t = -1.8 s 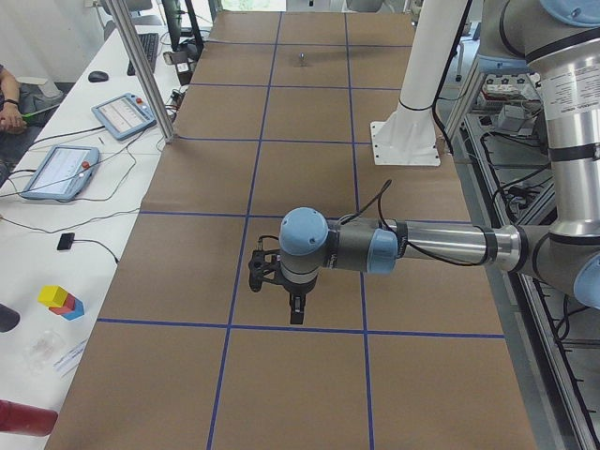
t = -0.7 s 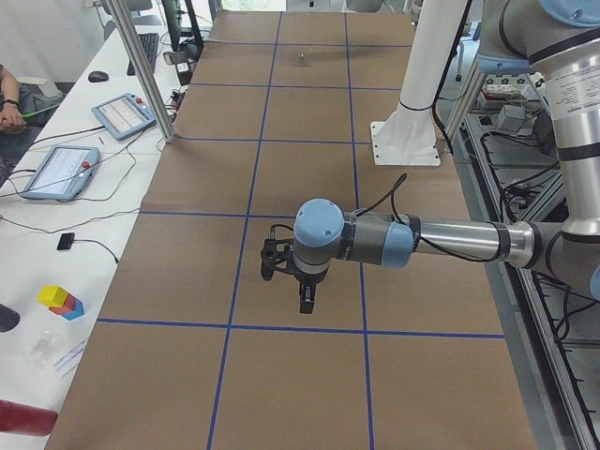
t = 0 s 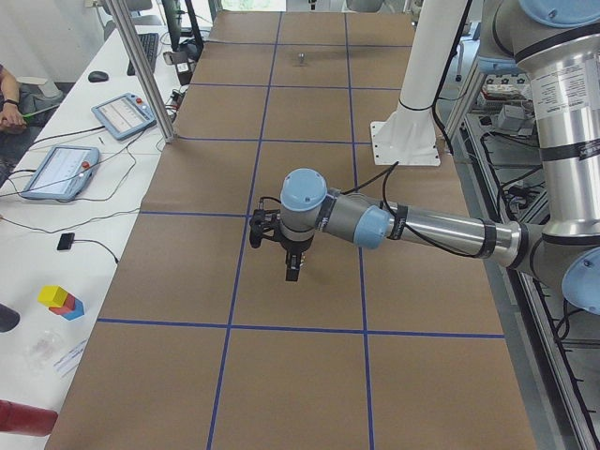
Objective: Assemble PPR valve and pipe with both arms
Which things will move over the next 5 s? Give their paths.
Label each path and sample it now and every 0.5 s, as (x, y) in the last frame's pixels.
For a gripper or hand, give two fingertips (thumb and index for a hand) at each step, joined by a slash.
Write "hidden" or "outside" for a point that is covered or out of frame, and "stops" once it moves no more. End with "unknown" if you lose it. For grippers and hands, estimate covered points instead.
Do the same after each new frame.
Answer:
white and brass PPR valve: (299, 254) (299, 254) (299, 254) (299, 254) (299, 253) (300, 251) (295, 224) (288, 179) (280, 134) (275, 129) (272, 129)
hand on the left: (7, 121)/(5, 127) (7, 121)/(5, 127) (9, 120)/(9, 127) (17, 119)/(20, 125) (20, 118)/(25, 124) stops
hand on the right: (9, 124)/(19, 126) (9, 124)/(19, 126) (8, 117)/(15, 117) (4, 98)/(5, 94) (2, 80)/(0, 73) (3, 65)/(1, 56) outside outside outside outside outside
robot's left gripper: (290, 277)/(294, 246) (290, 263)/(295, 238) (293, 253)/(297, 230) (292, 259)/(296, 236) (294, 260)/(298, 239) (297, 255)/(299, 245) (298, 230)/(299, 221) (290, 167)/(291, 159) (282, 130)/(282, 124) (271, 121)/(272, 115) (273, 125)/(273, 119)

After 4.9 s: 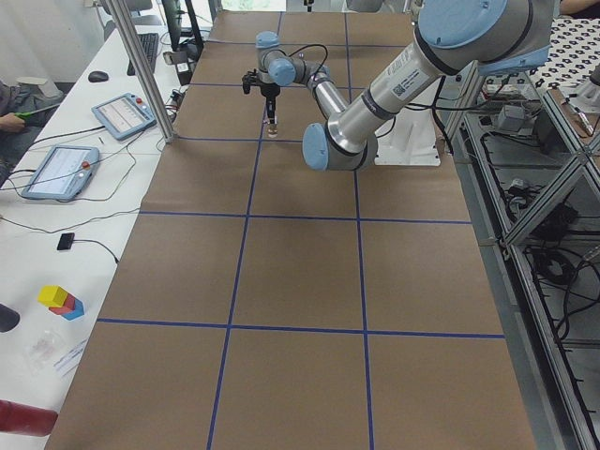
hand on the right: outside outside outside outside outside (38, 95)/(45, 98) (48, 93)/(55, 96) (61, 91)/(67, 94) (60, 94)/(66, 97) stops
robot's left gripper: (272, 124)/(273, 119) (273, 126)/(274, 120) (275, 128)/(276, 123) (276, 129)/(276, 124) (273, 130)/(274, 119) (275, 138)/(276, 121) (283, 173)/(288, 154) (283, 190)/(289, 170) stops
robot's right gripper: (309, 11)/(306, 5) (310, 11)/(306, 5) (310, 11)/(306, 5) (310, 11)/(306, 6) (310, 13)/(305, 7) (309, 20)/(305, 13) (302, 38)/(300, 30) (299, 53)/(299, 45) (300, 57)/(301, 49) (300, 59)/(300, 52) (301, 60)/(301, 54)

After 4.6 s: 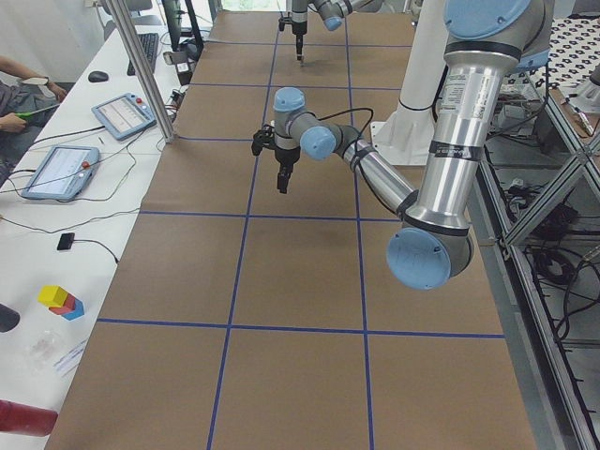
robot's left gripper: (283, 193)/(289, 174) (283, 192)/(289, 173) (283, 192)/(289, 173) (283, 192)/(289, 173) (279, 199)/(287, 180) stops
robot's right gripper: (300, 60)/(300, 53) (301, 60)/(301, 55) (301, 59)/(301, 57) (289, 61)/(289, 58) (272, 82)/(275, 79) (270, 110)/(273, 107) (273, 115)/(275, 112) stops

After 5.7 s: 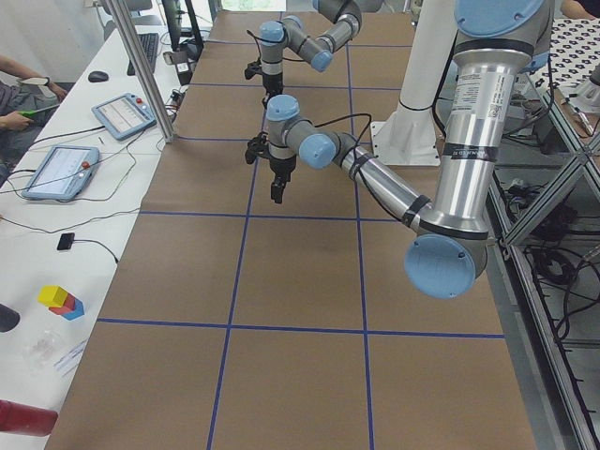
hand on the right: (59, 97)/(65, 100) (59, 97)/(65, 100) (59, 97)/(65, 100) (59, 97)/(65, 100) (59, 97)/(65, 100) (60, 96)/(66, 99) (66, 89)/(73, 89) (70, 85)/(78, 82) (69, 86)/(76, 85) (68, 87)/(75, 87) (62, 83)/(68, 83)
robot's left gripper: (278, 203)/(286, 183) (278, 202)/(287, 182) (279, 202)/(287, 182) (279, 202)/(287, 182) (279, 201)/(287, 181) (278, 204)/(287, 183) (275, 229)/(287, 207) (278, 253)/(292, 229) (288, 270)/(301, 244) (292, 281)/(303, 253) (291, 280)/(300, 250)
robot's right gripper: (274, 117)/(277, 114) (276, 118)/(278, 115) (276, 119)/(278, 115) (274, 120)/(279, 113) (270, 116)/(277, 108) (274, 84)/(282, 75) (288, 52)/(290, 42) (299, 28)/(299, 19) (307, 19)/(306, 11) (311, 15)/(310, 8) (312, 14)/(311, 8)

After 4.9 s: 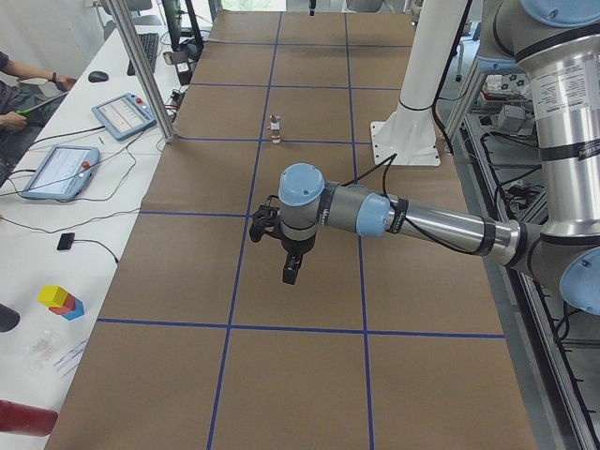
hand on the left: (22, 114)/(27, 120) (18, 115)/(23, 121) (14, 116)/(20, 123) (10, 116)/(16, 124) (9, 114)/(15, 121) (7, 113)/(13, 118) (7, 112)/(12, 116) outside outside (10, 86)/(17, 92) (18, 88)/(26, 94)
hand on the right: (67, 88)/(74, 89) (47, 69)/(49, 67) (27, 49)/(25, 46) (7, 30)/(1, 24) (19, 34)/(17, 27) (30, 37)/(33, 30) (35, 40)/(40, 32) (26, 41)/(31, 32) (17, 42)/(22, 33) (35, 82)/(39, 81) (57, 106)/(60, 110)
robot's left gripper: (291, 281)/(301, 251) (291, 281)/(300, 251) (291, 282)/(300, 251) (288, 287)/(300, 257) (287, 290)/(300, 260) (289, 295)/(300, 264) (291, 301)/(300, 269) (291, 301)/(300, 269) (290, 300)/(299, 268) (290, 300)/(299, 268) (289, 296)/(298, 264)

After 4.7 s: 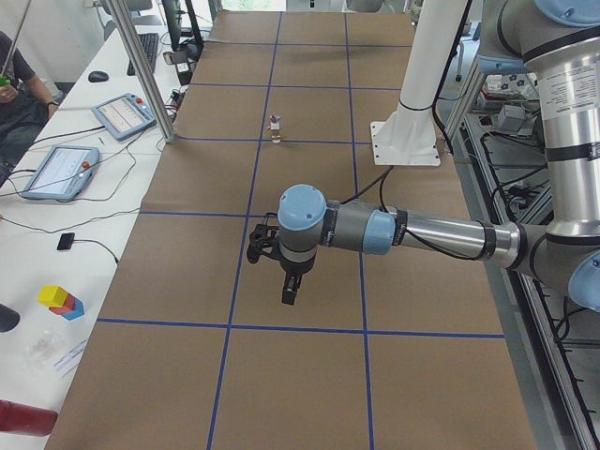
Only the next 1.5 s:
hand on the left: (10, 86)/(17, 92) (26, 90)/(34, 97) (38, 92)/(47, 98) (50, 91)/(58, 98)
hand on the right: (52, 112)/(54, 117) (61, 100)/(65, 104) (61, 86)/(65, 85) (56, 71)/(58, 64)

